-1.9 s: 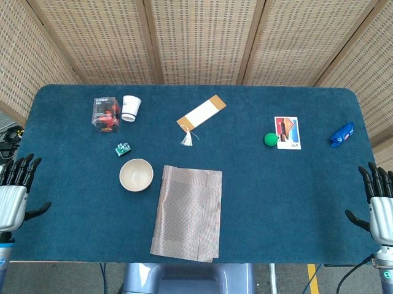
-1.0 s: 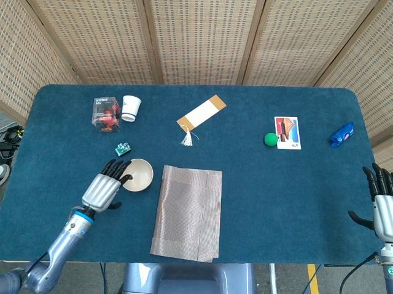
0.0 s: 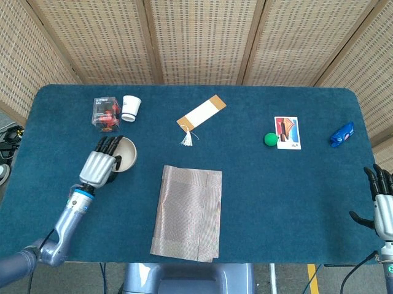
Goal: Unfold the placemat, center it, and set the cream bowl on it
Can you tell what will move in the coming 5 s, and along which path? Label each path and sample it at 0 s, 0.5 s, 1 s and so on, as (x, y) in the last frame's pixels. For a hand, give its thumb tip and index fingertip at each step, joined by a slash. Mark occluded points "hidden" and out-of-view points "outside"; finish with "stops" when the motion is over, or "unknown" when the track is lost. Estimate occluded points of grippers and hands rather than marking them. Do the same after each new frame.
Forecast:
cream bowl: (120, 154) (77, 147) (65, 149) (70, 150) stops
left robot hand: (117, 173)/(119, 159) (79, 166)/(77, 153) (72, 166)/(68, 139) (93, 167)/(93, 128) (139, 192)/(150, 166) (185, 233)/(207, 223) (210, 248)/(220, 248) (214, 258)/(226, 261) (210, 265)/(221, 271) (210, 262)/(220, 266) (211, 261)/(220, 265)
right robot hand: (350, 212)/(364, 168) (345, 213)/(358, 169) (345, 214)/(358, 169) (346, 214)/(360, 169) (350, 213)/(365, 168) (356, 211)/(373, 167) (357, 211)/(373, 167) (359, 212)/(376, 168) stops

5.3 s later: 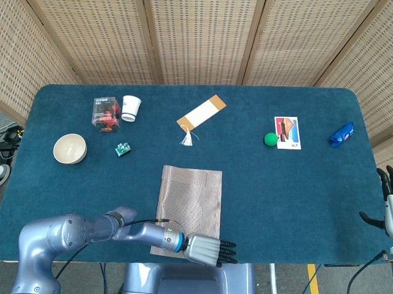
woven beige placemat: (189, 213) (188, 213) (186, 212) (185, 211) (186, 210) (186, 209) (183, 210) (168, 205) (149, 207) stops
left robot hand: (211, 262)/(221, 265) (210, 260)/(219, 263) (209, 259)/(217, 262) (209, 259)/(217, 262) (210, 253)/(218, 255) (195, 235)/(204, 234) (151, 217)/(158, 212) (104, 218)/(112, 209) (72, 235)/(80, 217) (61, 234)/(71, 192) (60, 209)/(58, 161)
right robot hand: (360, 213)/(377, 168) (360, 213)/(377, 168) (360, 213)/(377, 168) (360, 213)/(377, 168) (358, 213)/(375, 169) (354, 214)/(369, 170) (347, 215)/(361, 171) (339, 218)/(350, 173) (332, 222)/(339, 176) (329, 222)/(335, 177) (306, 227)/(292, 188)

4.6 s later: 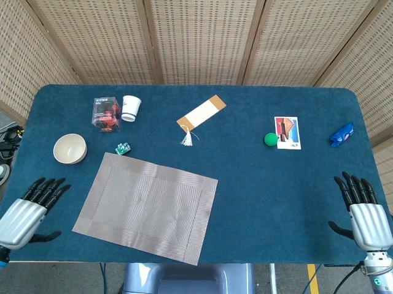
left robot hand: (60, 233)/(70, 186) (60, 203)/(55, 154) (63, 200)/(58, 152) (64, 197)/(60, 150) (64, 196)/(59, 148) (64, 195)/(59, 148) (65, 195)/(60, 148) stops
right robot hand: (329, 222)/(335, 177) (300, 228)/(281, 191) (252, 235)/(240, 219) (212, 244)/(203, 241) (194, 251)/(183, 247) (190, 251)/(179, 246) (187, 248)/(175, 244) (184, 249)/(172, 246) (180, 248)/(168, 244) (178, 245)/(167, 241) (179, 244)/(169, 239)

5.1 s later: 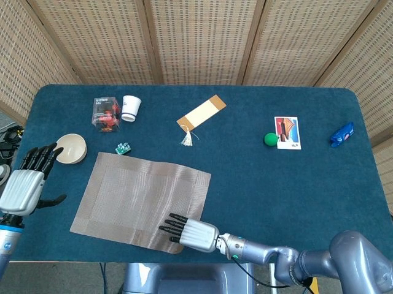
woven beige placemat: (142, 203) (145, 205) (147, 206) (172, 209) (189, 214) (193, 219) stops
left robot hand: (66, 196)/(63, 148) (67, 197)/(64, 149) (68, 197)/(66, 149) (70, 199)/(70, 152) (72, 200)/(72, 153) (72, 200)/(73, 154) (72, 200)/(73, 154) (71, 199)/(72, 153) (59, 192)/(58, 146) (56, 182)/(53, 141) (68, 175)/(67, 151)
right robot hand: (180, 244)/(170, 239) (182, 244)/(177, 240) (187, 242)/(182, 237) (224, 228)/(219, 222) (244, 231)/(238, 225) (243, 244)/(237, 238) (243, 245)/(225, 233) (271, 220)/(247, 202) (314, 207)/(303, 167) (316, 208)/(317, 167) (315, 208)/(315, 167)

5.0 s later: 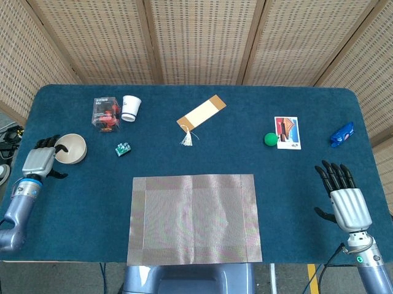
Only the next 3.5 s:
cream bowl: (70, 149) (68, 149) (81, 144) (144, 167) (186, 201) (197, 218) (195, 223) (195, 224)
left robot hand: (68, 175)/(67, 151) (73, 167)/(71, 158) (84, 162)/(83, 154) (137, 186)/(141, 178) (180, 211)/(186, 204) (192, 224)/(199, 218) (189, 224)/(206, 212) (152, 203)/(174, 174)
right robot hand: (315, 208)/(315, 167) (314, 208)/(315, 166) (313, 208)/(315, 165) (315, 207)/(319, 165) (318, 207)/(322, 164) stops

